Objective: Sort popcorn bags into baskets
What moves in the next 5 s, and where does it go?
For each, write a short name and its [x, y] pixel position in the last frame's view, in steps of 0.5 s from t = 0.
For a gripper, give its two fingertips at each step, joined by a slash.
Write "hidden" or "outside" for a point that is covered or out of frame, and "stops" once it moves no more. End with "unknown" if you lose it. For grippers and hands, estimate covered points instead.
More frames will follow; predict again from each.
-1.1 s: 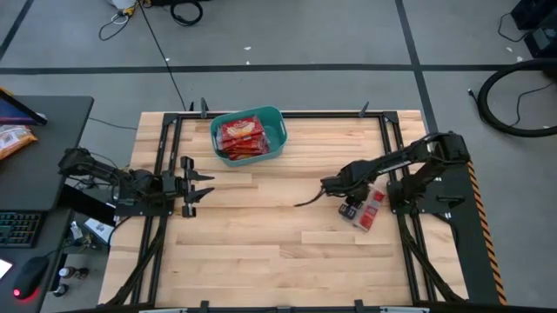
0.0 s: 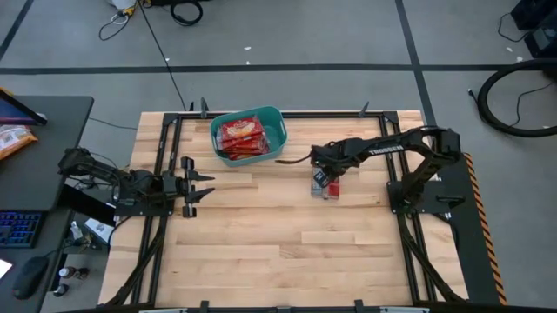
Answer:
red popcorn bag in clear wrap: [326, 179] [323, 179] [321, 180] [321, 180] [321, 180] [321, 180] [320, 180] [311, 178] [281, 162] [267, 135] [265, 123]
robot's right gripper: [329, 175]/[334, 171] [326, 177]/[333, 173] [328, 169]/[334, 163] [329, 166]/[334, 160] [322, 177]/[328, 173] [321, 183]/[328, 180] [324, 181]/[327, 179] [315, 180]/[315, 180] [289, 162]/[289, 162] [271, 134]/[271, 134] [265, 119]/[265, 118]

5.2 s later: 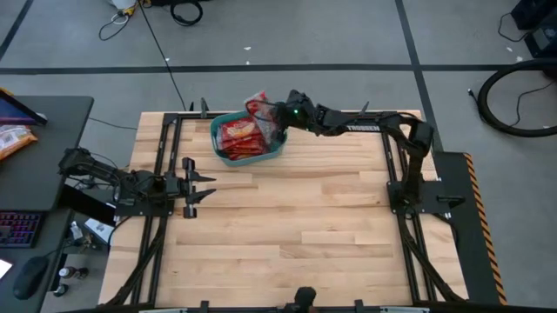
red popcorn bag in clear wrap: [264, 118] [264, 124] [264, 130] stops
robot's right gripper: [270, 115]/[271, 114] [293, 129]/[295, 126] [318, 154]/[320, 151] [328, 163]/[330, 160] [340, 158]/[341, 155] [346, 156]/[347, 154] stops

